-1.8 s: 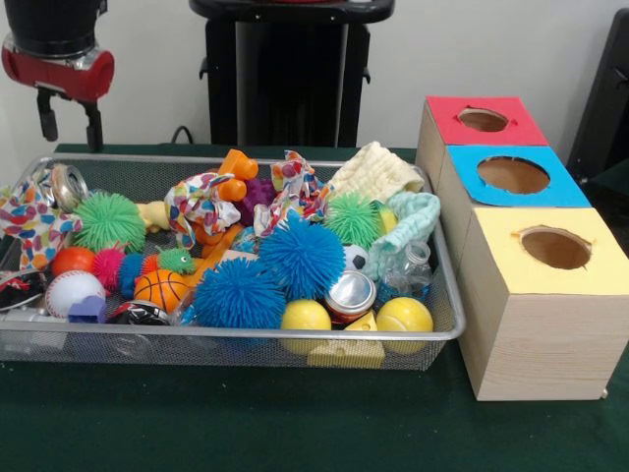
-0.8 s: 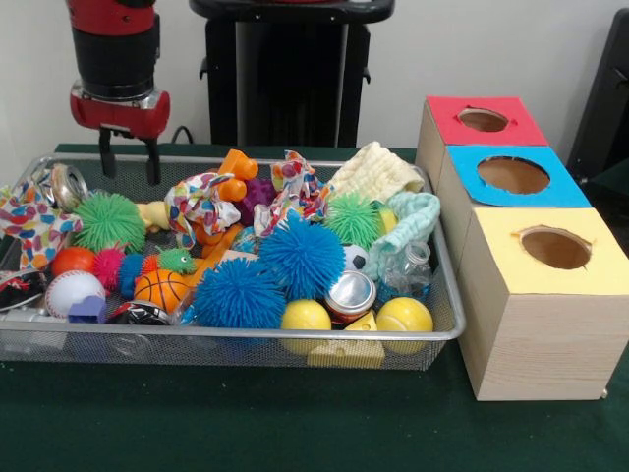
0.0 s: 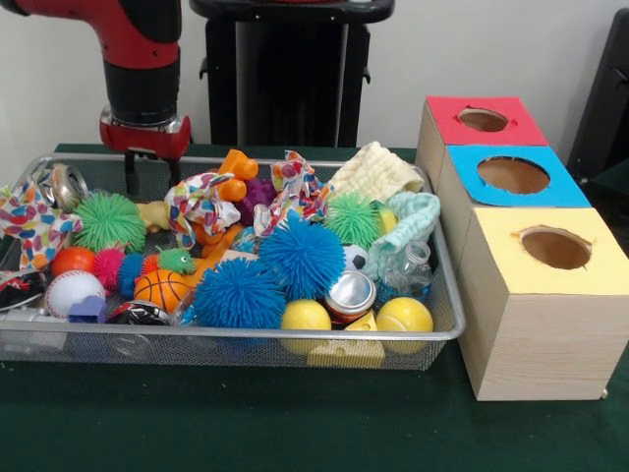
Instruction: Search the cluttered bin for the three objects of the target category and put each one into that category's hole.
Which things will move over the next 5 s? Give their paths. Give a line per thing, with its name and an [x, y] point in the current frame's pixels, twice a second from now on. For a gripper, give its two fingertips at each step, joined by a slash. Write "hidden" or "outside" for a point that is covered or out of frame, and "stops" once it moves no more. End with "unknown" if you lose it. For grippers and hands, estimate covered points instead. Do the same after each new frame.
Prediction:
gripper: [166, 198]/[135, 194] [161, 196]/[132, 192] [148, 204]/[120, 200] [132, 230]/[103, 225] [132, 230]/[102, 225] [143, 201]/[113, 196] [146, 159]/[114, 152] [153, 162]/[121, 155] [178, 179]/[147, 174] [190, 189]/[160, 185] [182, 203]/[152, 198]

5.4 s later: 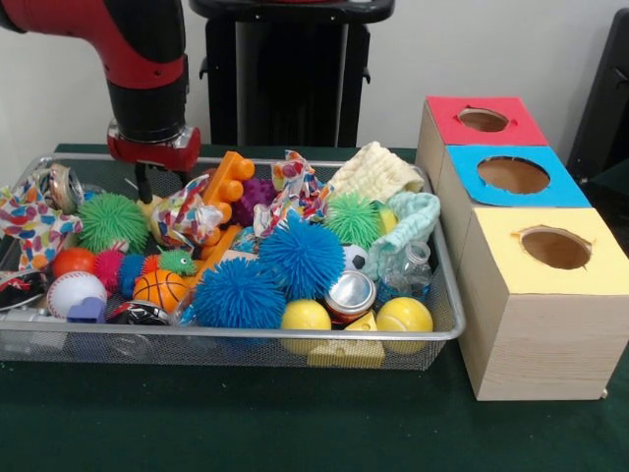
yellow plush toy: [150, 217] [150, 218] [146, 221] [145, 223] [146, 223] [144, 219] [131, 201] [129, 166] [180, 133] [290, 117] [378, 109]
crumpled multicolored wrapper: [186, 213] [181, 212] [176, 212] [174, 213] [176, 213] [178, 213] [178, 209] [161, 207] stops
gripper: [178, 207]/[148, 202] [171, 205]/[142, 201] [151, 216]/[122, 212] [155, 228]/[125, 224] [152, 228]/[141, 227] [147, 225]/[139, 224] [129, 210]/[120, 208] [121, 175]/[111, 174] [163, 140]/[152, 138] [269, 128]/[259, 127] [360, 119]/[350, 118]

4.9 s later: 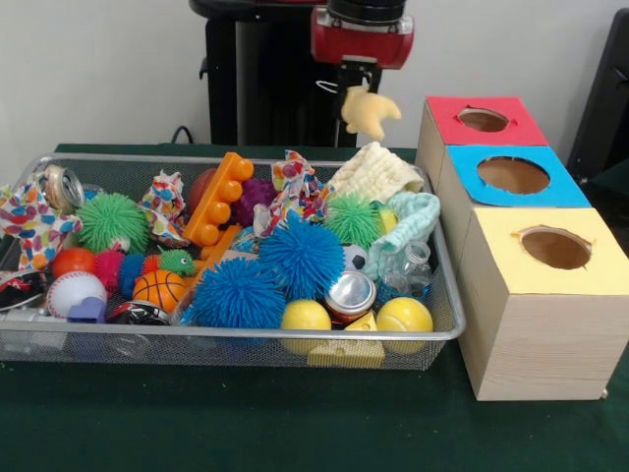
yellow plush toy: [368, 111] [421, 100] [466, 91] [481, 96] [467, 111] [469, 111] [470, 111] [472, 111] [480, 110] [492, 105] [491, 103]
gripper: [338, 122]/[329, 121] [400, 109]/[391, 108] [450, 97]/[442, 95] [468, 100]/[459, 98] [453, 117]/[445, 115] [454, 117]/[446, 115] [455, 117]/[447, 115] [456, 117]/[448, 114] [465, 116]/[457, 114] [478, 110]/[471, 107] [482, 106]/[474, 103]

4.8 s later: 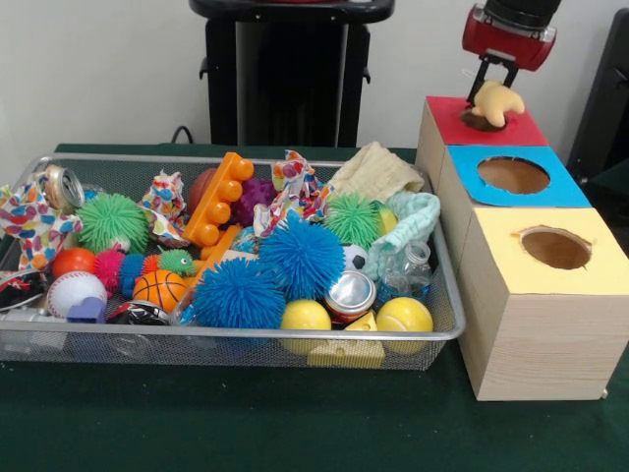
yellow plush toy: [495, 102] [485, 104] [472, 114] [474, 114] [480, 116] [486, 118] stops
gripper: [481, 107]/[473, 104] [471, 109]/[463, 106] [474, 114]/[444, 104] [473, 114]/[443, 104] [483, 82]/[453, 71] [501, 36]/[468, 25] [473, 52]/[440, 41] [392, 118]/[371, 109] [382, 122]/[382, 122] [394, 95]/[394, 95] [404, 72]/[404, 72]

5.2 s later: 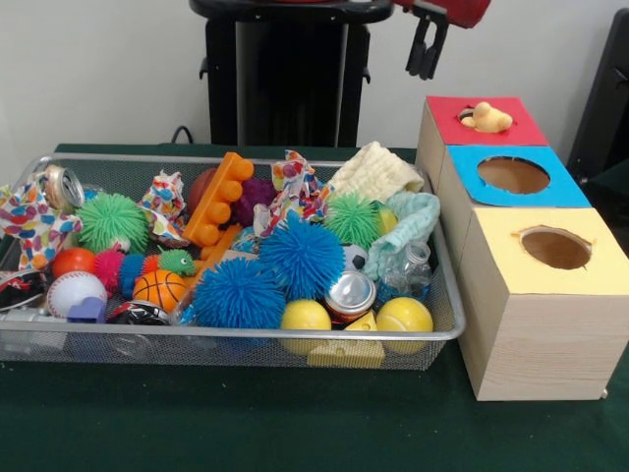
gripper: [414, 75]/[414, 75] [427, 93]/[427, 93] [446, 113]/[446, 113] [463, 118]/[463, 118] [466, 132]/[466, 132] [465, 133]/[465, 133] [466, 131]/[466, 131] [466, 119]/[466, 119] [461, 114]/[461, 114] [439, 115]/[433, 113] [358, 124]/[325, 113]

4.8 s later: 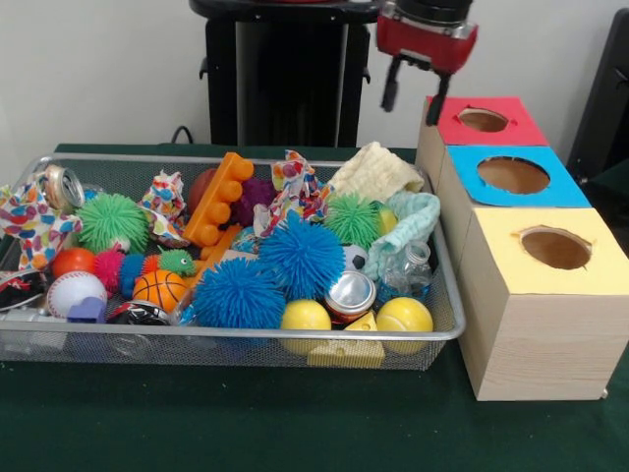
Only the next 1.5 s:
gripper: [416, 120]/[384, 109] [309, 137]/[275, 125] [227, 189]/[189, 179] [242, 203]/[200, 195]

